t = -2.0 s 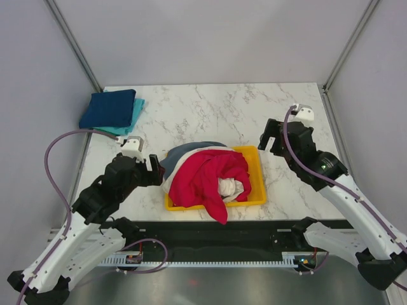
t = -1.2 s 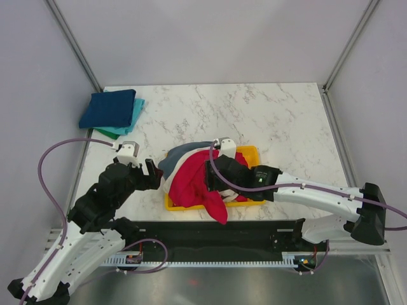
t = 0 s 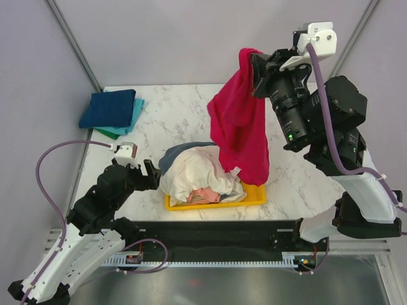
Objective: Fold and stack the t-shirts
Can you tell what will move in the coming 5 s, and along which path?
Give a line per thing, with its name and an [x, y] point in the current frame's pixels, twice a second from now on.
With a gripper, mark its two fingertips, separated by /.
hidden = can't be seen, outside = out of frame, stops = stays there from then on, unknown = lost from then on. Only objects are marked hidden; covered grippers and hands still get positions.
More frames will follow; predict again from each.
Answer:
red t-shirt: [241, 121] [263, 111] [294, 101] [294, 101] [294, 101] [294, 101] [294, 101] [294, 101] [294, 101] [294, 101] [279, 95]
yellow bin of clothes: [215, 179] [215, 179] [215, 179] [215, 179] [201, 172] [137, 180] [89, 188] [102, 193] stops
robot's left gripper: [141, 169]/[161, 170] [141, 169]/[161, 170] [142, 169]/[162, 170] [143, 169]/[163, 170] [142, 169]/[162, 170] [131, 167]/[151, 167] [123, 168]/[143, 166] stops
robot's right gripper: [254, 52]/[254, 52] [291, 26]/[291, 26] [281, 98]/[302, 102] [247, 168]/[266, 173] [241, 184]/[243, 184] [177, 183]/[179, 183] [125, 197]/[138, 199] [141, 183]/[161, 181] [221, 120]/[240, 125] [255, 106]/[271, 111] [257, 102]/[257, 102]

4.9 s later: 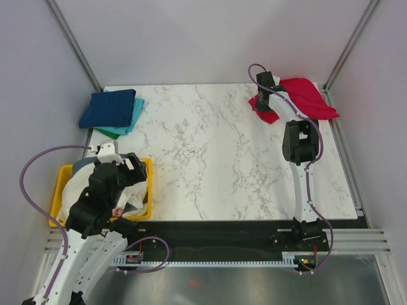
red t-shirt: [293, 101] [239, 79] [234, 144] [228, 150] [228, 151] [228, 151] [228, 151] stops
robot's right gripper: [261, 110]/[261, 110] [279, 47]/[279, 47] [289, 137]/[304, 150] [267, 121]/[280, 128] [257, 131]/[268, 136] [259, 131]/[265, 134] [263, 114]/[263, 114] [262, 111]/[268, 114] [259, 134]/[271, 139] [266, 143]/[278, 147] [272, 144]/[278, 146]

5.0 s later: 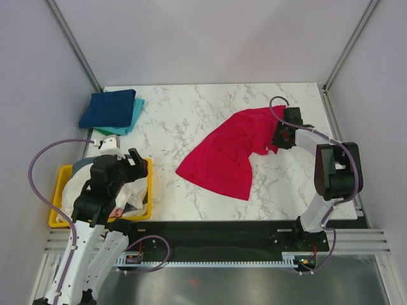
red t-shirt: [231, 152] [231, 151] [235, 152] [235, 152] [235, 152] [234, 153] [251, 149] [283, 175] [236, 148] [251, 146] [252, 146]
robot's left gripper: [127, 165]/[146, 161] [154, 164]/[166, 164] [191, 180]/[202, 183] [200, 177]/[210, 180] [201, 176]/[206, 178] [200, 171]/[200, 171] [177, 124]/[177, 124] [139, 123]/[139, 123] [163, 94]/[163, 94] [162, 116]/[177, 117] [189, 156]/[201, 158]
robot's right gripper: [273, 144]/[278, 146] [278, 137]/[278, 137] [288, 124]/[288, 124] [286, 130]/[286, 130] [285, 130]/[285, 130] [285, 131]/[285, 131] [327, 107]/[327, 107] outside [285, 55]/[305, 59] [285, 90]/[307, 97] [259, 111]/[276, 118]

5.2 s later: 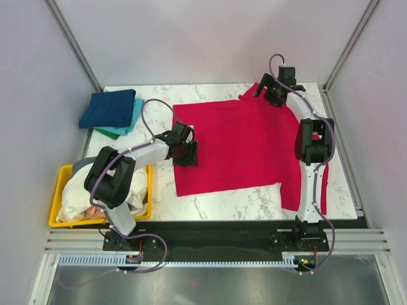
red t-shirt: [252, 146] [251, 150] [253, 147] [254, 147] [254, 147] [254, 147] [253, 147] [249, 142] [247, 134] [249, 136] [249, 136]
robot's left gripper: [186, 166]/[197, 166] [181, 177]/[192, 177] [168, 160]/[180, 158] [171, 158]/[183, 157] [165, 195]/[175, 193] [176, 188]/[181, 187] [171, 182]/[171, 182] [168, 179]/[168, 179] [173, 162]/[173, 162] [175, 167]/[175, 167] [175, 166]/[175, 166]
robot's right gripper: [255, 95]/[269, 103] [255, 91]/[268, 100] [274, 87]/[285, 98] [271, 78]/[284, 89] [318, 115]/[335, 132] [306, 155]/[320, 172] [297, 171]/[308, 190] [284, 147]/[294, 163] [296, 144]/[309, 160] [303, 176]/[313, 192] [305, 173]/[307, 177]

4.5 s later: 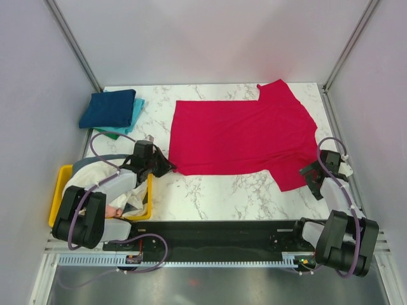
red t-shirt: [249, 136] [249, 136] [248, 137] [246, 139] [243, 141] [243, 137] [243, 137] [243, 137] [243, 137] [244, 137] [248, 144]
robot's left gripper: [175, 167]/[175, 167] [175, 166]/[175, 166] [173, 162]/[173, 162] [169, 172]/[169, 172] [170, 172]/[170, 172] [167, 162]/[167, 162] [164, 162]/[167, 160] [151, 147]/[162, 141] [163, 173]/[173, 167] [177, 169]/[177, 169] [175, 172]/[175, 172]
robot's right gripper: [303, 176]/[313, 192] [305, 173]/[307, 177] [309, 173]/[309, 173] [320, 172]/[320, 172] [308, 149]/[308, 149] [298, 129]/[298, 129] [289, 116]/[294, 119] [304, 122]/[318, 134] [306, 154]/[312, 166] [309, 160]/[309, 160] [324, 168]/[324, 168]

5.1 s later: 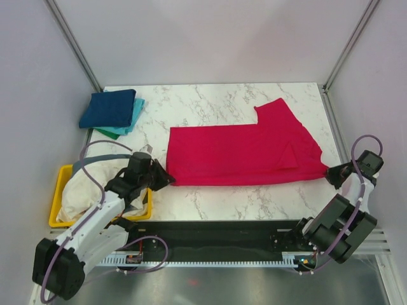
red t-shirt: [247, 150] [248, 161] [248, 161] [248, 161] [248, 161] [248, 160] [248, 161] [248, 161] [248, 162] [246, 168] [245, 174]
robot's left gripper: [173, 180]/[173, 179] [160, 173]/[170, 169] [154, 167]/[166, 166] [156, 167]/[168, 166] [156, 167]/[168, 166] [165, 139]/[176, 136] [166, 134]/[173, 131] [171, 131]/[173, 130] [171, 133]/[171, 133] [166, 140]/[166, 140] [167, 151]/[167, 151]
robot's right gripper: [325, 174]/[325, 174] [329, 142]/[339, 161] [278, 89]/[294, 97] [276, 98]/[289, 103] [279, 101]/[279, 101] [274, 99]/[274, 99] [273, 99]/[273, 99] [273, 103]/[273, 103] [276, 107]/[276, 107] [296, 130]/[296, 130] [308, 139]/[308, 139]

